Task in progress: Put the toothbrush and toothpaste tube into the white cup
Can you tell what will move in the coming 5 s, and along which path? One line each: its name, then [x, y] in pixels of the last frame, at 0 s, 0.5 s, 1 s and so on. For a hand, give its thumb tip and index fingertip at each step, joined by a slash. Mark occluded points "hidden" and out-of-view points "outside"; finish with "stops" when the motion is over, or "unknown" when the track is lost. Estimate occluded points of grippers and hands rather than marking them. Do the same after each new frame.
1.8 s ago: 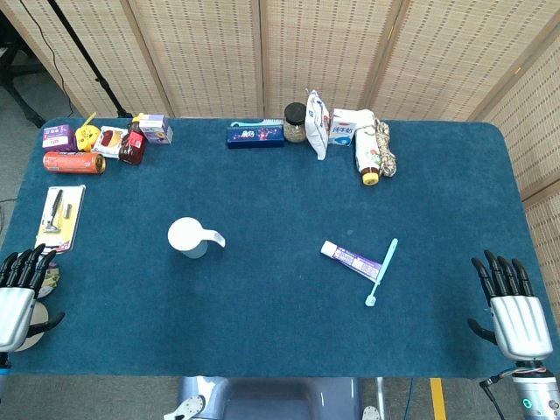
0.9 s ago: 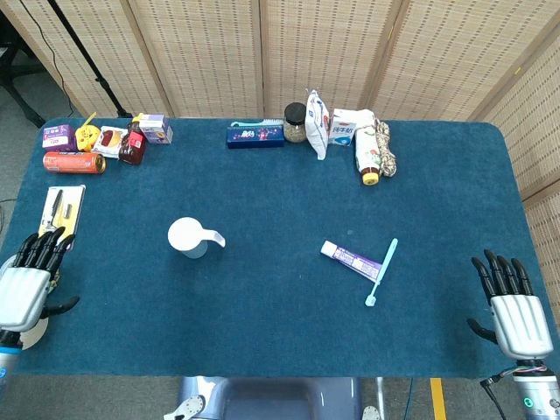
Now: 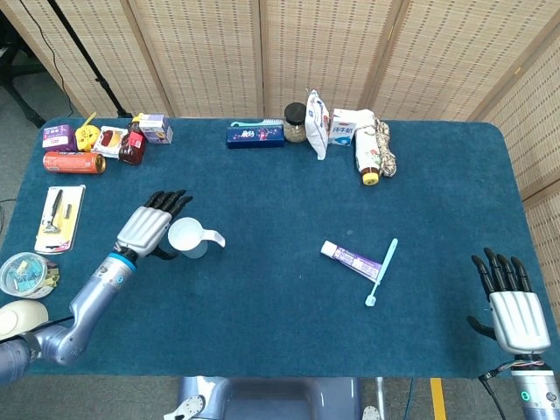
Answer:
white cup with handle: [192, 237] [198, 231] [209, 233] [255, 245] [266, 249] stops
left robot hand: [176, 255]/[193, 198] [189, 249]/[205, 209] [200, 250]/[217, 211] [244, 262]/[264, 226] [256, 265]/[275, 228] [237, 269]/[258, 220] [194, 272]/[212, 211] [99, 290]/[96, 225] [73, 305]/[63, 240] [73, 306]/[62, 241] [77, 308]/[69, 243]
right robot hand: [467, 317]/[473, 255] [466, 317]/[472, 255] [466, 316]/[472, 255] [469, 316]/[474, 255] [470, 315]/[475, 255] [471, 315]/[477, 254] [467, 311]/[473, 250] [423, 293]/[428, 231] [372, 286]/[375, 227] [352, 280]/[352, 226] [367, 279]/[355, 233]

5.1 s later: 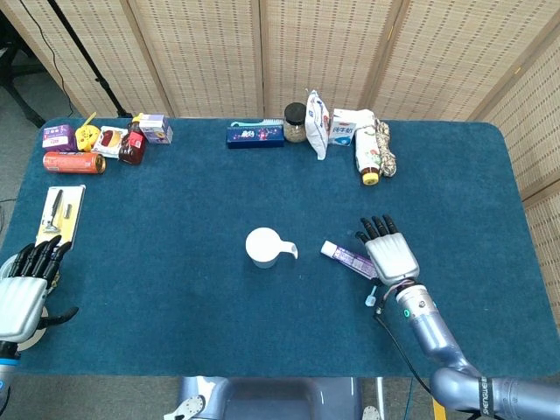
left robot hand: [78, 308]/[71, 243] [81, 310]/[77, 244] [83, 311]/[80, 246] [85, 312]/[83, 248] [85, 312]/[84, 248] [86, 314]/[85, 248] [88, 316]/[89, 250] [90, 316]/[92, 251] stops
right robot hand: [371, 279]/[356, 234] [377, 278]/[355, 244] [377, 280]/[357, 251] [376, 280]/[356, 252] [373, 276]/[357, 256] [375, 275]/[360, 257] [383, 278]/[368, 261] [384, 281]/[371, 266] [381, 283]/[369, 269] stops

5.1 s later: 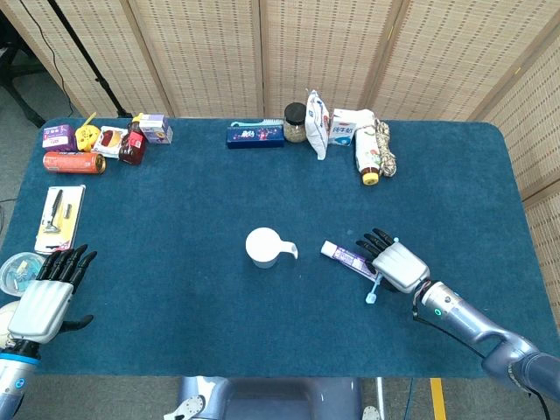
light blue toothbrush: [383, 270] [383, 271] [386, 274] [390, 266] [381, 257] [356, 245] [319, 242] [285, 249] [272, 251] [273, 254] [274, 249]
left robot hand: [94, 316]/[96, 252] [93, 316]/[96, 253] [94, 316]/[97, 253] [94, 317]/[97, 253] [92, 316]/[94, 252] [88, 316]/[90, 251] stops
right robot hand: [382, 282]/[374, 271] [384, 281]/[377, 270] [387, 282]/[381, 273] [385, 276]/[380, 269] [381, 270]/[375, 260] [369, 259]/[356, 244] [333, 256]/[317, 239] [297, 264]/[283, 246] [280, 265]/[269, 250] [283, 266]/[272, 247] [297, 261]/[282, 228]

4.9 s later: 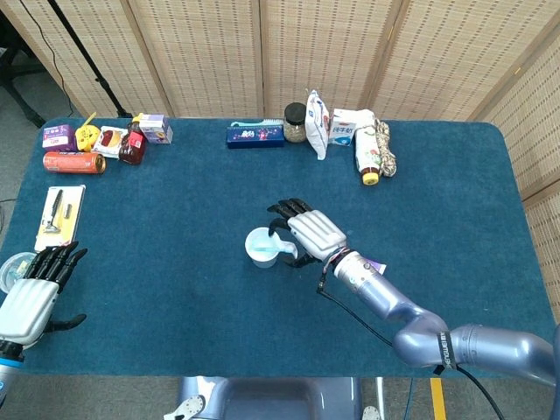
purple toothpaste tube: [353, 262] [353, 262] [353, 262] [353, 262] [353, 262] [353, 260] [355, 256] [354, 254] [356, 246] [365, 221] [340, 214]
right robot hand: [287, 262]/[270, 234] [337, 255]/[327, 204] [363, 258]/[359, 196] [355, 269]/[354, 212] [352, 271]/[352, 215] [355, 271]/[354, 218] [355, 267]/[355, 229] [352, 264]/[353, 245] [357, 255]/[359, 239] [370, 229]/[372, 214] [357, 220]/[356, 202]

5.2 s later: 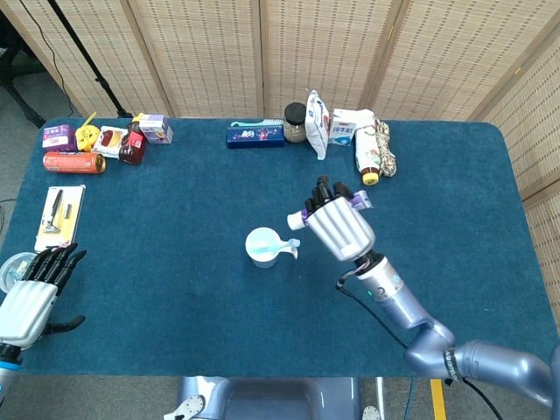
purple toothpaste tube: [330, 211] [293, 218] [287, 226] [281, 234] [269, 238] [255, 230] [256, 228] [260, 234] [264, 242] [257, 247] [265, 252]
right robot hand: [352, 216]/[350, 197] [301, 226]/[304, 206] [295, 230]/[292, 216] [291, 236]/[284, 227] [280, 242]/[277, 236] [268, 236]/[278, 229] [271, 231]/[281, 226] [276, 236]/[281, 231] [283, 241]/[284, 236] [286, 231]/[282, 223] [327, 197]/[326, 177]

